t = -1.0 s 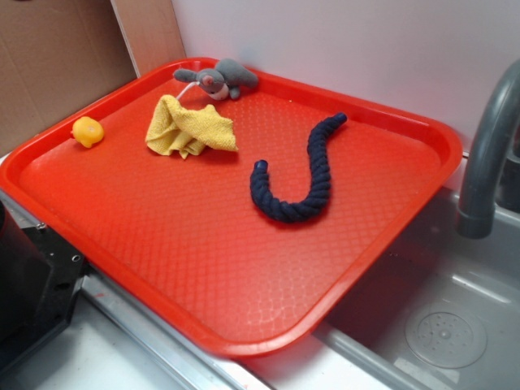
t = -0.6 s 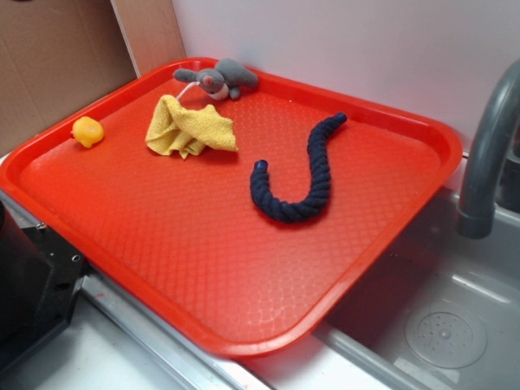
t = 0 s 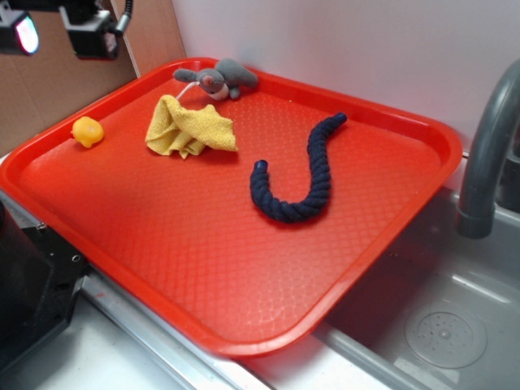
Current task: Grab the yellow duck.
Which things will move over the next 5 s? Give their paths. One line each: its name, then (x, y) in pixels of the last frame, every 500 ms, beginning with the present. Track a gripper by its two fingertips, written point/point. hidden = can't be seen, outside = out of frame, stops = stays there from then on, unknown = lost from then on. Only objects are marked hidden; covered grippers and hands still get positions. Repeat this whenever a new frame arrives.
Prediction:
yellow rubber duck: (88, 132) (88, 132) (88, 132) (90, 135) (93, 140) (99, 138) stops
robot's right gripper: (30, 51)/(94, 56) (21, 95)/(84, 77) (32, 124)/(88, 107) (68, 133)/(117, 120) (78, 129)/(103, 123) (62, 64)/(80, 66) (21, 56)/(58, 57) (47, 85)/(105, 76) (78, 114)/(131, 103) (75, 134)/(131, 128) (66, 151)/(120, 148)

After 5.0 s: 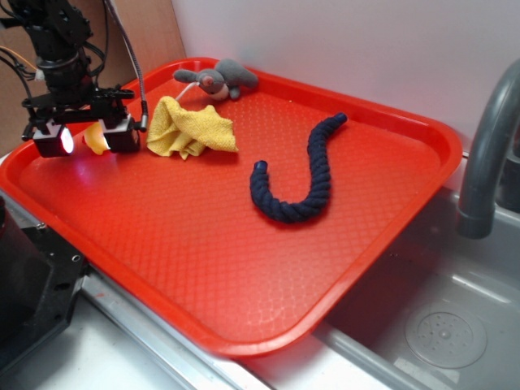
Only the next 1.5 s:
yellow rubber duck: (99, 138) (99, 130) (93, 103) (85, 51)
robot's right gripper: (66, 151)/(120, 148) (79, 143)/(121, 142) (83, 115)/(118, 120) (80, 45)/(114, 57)

